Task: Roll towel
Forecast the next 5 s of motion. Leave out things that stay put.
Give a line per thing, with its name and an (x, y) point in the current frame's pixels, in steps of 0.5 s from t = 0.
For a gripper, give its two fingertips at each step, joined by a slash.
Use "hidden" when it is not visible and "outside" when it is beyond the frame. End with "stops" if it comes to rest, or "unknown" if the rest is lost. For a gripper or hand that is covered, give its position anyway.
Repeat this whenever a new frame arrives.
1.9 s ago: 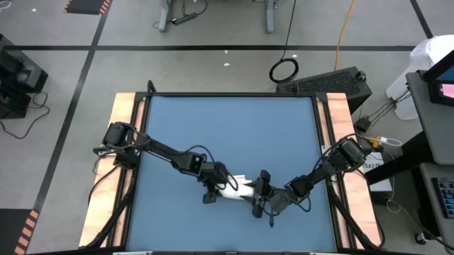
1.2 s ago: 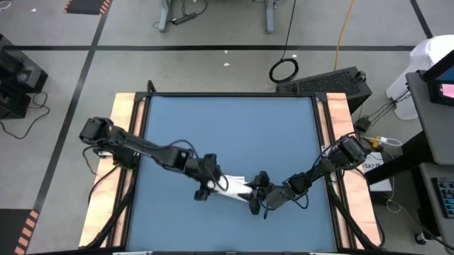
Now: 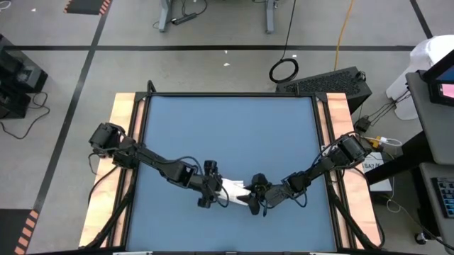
white towel: (231, 191) (231, 192) (231, 197) (230, 201) stops
robot's left gripper: (223, 177)/(220, 194) (221, 187)/(219, 197) (219, 195)/(217, 202) (220, 197)/(218, 204) (221, 196)/(219, 204) (221, 197)/(219, 204) (222, 193)/(219, 204) (228, 190)/(223, 202) (230, 197)/(229, 201) (227, 198)/(227, 198) (226, 198)/(226, 199)
robot's right gripper: (241, 200)/(244, 193) (241, 200)/(243, 193) (240, 205)/(243, 197) (240, 202)/(243, 188) (231, 208)/(232, 201) (230, 203)/(230, 201) stops

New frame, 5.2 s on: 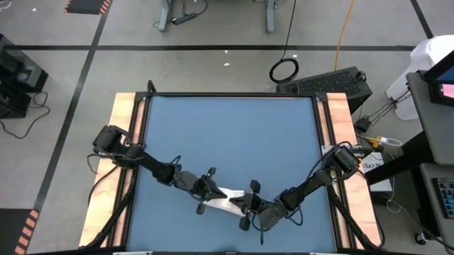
robot's left gripper: (227, 198)/(227, 199) (222, 200)/(221, 201) (221, 202)/(221, 203) (217, 197)/(217, 198) (210, 171)/(210, 172) (204, 163)/(204, 164) (200, 159)/(200, 160) (197, 163)/(197, 164) (197, 166)/(197, 167) (197, 163)/(197, 163) (189, 159)/(189, 159)
robot's right gripper: (230, 199)/(230, 198) (230, 197)/(230, 197) (231, 199)/(231, 199) (231, 199)/(231, 199) (248, 185)/(248, 184) (267, 176)/(267, 176) (272, 167)/(272, 166) (274, 169)/(274, 168) (275, 169)/(275, 168) (277, 168)/(277, 167) (282, 164)/(282, 164)

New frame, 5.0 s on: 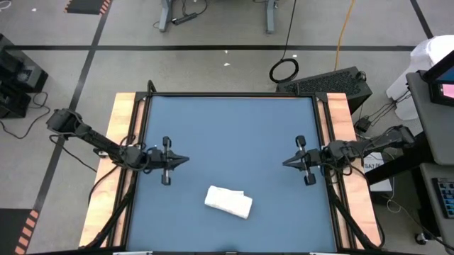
robot's left gripper: (189, 159)/(189, 159) (187, 158)/(187, 158) (180, 159)/(180, 159) (176, 158)/(176, 158) (175, 156)/(175, 156) (176, 153)/(176, 153) (177, 152)/(177, 152) stops
robot's right gripper: (282, 164)/(282, 164) (283, 163)/(283, 163) (286, 159)/(286, 158) (285, 156)/(285, 156) stops

